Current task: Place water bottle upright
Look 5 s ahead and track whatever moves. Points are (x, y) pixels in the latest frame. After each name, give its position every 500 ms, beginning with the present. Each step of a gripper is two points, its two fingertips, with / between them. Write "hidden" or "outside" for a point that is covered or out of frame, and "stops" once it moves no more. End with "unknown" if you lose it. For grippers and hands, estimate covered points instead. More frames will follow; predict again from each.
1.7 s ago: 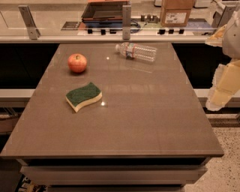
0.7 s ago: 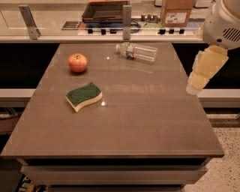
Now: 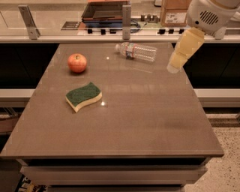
robot gripper with yellow fingers: (172, 71)/(185, 25) (159, 59)/(174, 21) (149, 55)/(163, 20) (140, 54)/(152, 20) (138, 50)/(148, 19) (139, 46)/(148, 18) (137, 46)/(144, 21) (134, 48)/(139, 25) (130, 51)/(135, 30) (130, 54)/(134, 34) (129, 57)/(134, 36)

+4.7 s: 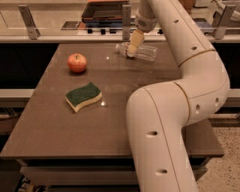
clear plastic water bottle: (137, 52) (137, 52) (137, 52) (137, 52) (137, 52) (137, 52) (137, 52) (134, 54) (132, 54) stops
robot gripper with yellow fingers: (130, 56)/(134, 35) (129, 57)/(134, 37) (128, 59)/(133, 39) (127, 61)/(133, 40) (126, 62)/(132, 42) (124, 63)/(131, 43) (124, 64)/(130, 44) (124, 62)/(130, 47) (124, 60)/(130, 48) (124, 59)/(129, 47) (125, 57)/(130, 46)

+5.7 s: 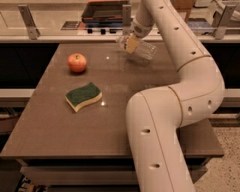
clear plastic water bottle: (137, 47) (141, 41) (143, 34) (145, 31) (144, 35) (147, 34) (149, 31) (147, 26) (145, 22) (144, 19) (141, 21)
robot gripper with yellow fingers: (128, 52)/(134, 41) (132, 46)/(137, 35) (135, 39)/(140, 27) (135, 36)/(140, 23) (134, 40)/(140, 27) (137, 39)/(144, 24) (139, 36)/(146, 20) (138, 32)/(145, 15) (136, 28)/(144, 11) (135, 25)/(142, 8) (132, 27)/(139, 10)

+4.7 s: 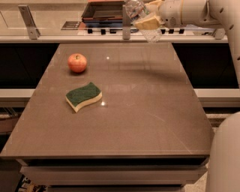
clear plastic water bottle: (143, 19) (140, 22) (138, 24) (138, 25) (138, 26) (138, 28) (138, 30) (139, 32) (139, 33) (139, 34) (139, 35)
robot gripper with yellow fingers: (134, 25)/(141, 8) (131, 27)/(139, 11) (130, 29)/(138, 13) (130, 30)/(138, 14) (129, 30)/(138, 15) (130, 32)/(138, 17) (131, 34)/(139, 20) (132, 36)/(139, 23) (132, 37)/(139, 24) (132, 38)/(140, 26) (133, 38)/(141, 27)

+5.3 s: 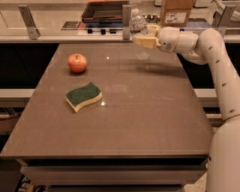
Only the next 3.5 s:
clear plastic water bottle: (140, 36) (140, 37) (140, 40) (141, 42) stops
robot gripper with yellow fingers: (133, 39)/(141, 27) (133, 40)/(141, 29) (134, 43)/(142, 33) (135, 44)/(143, 34) stops

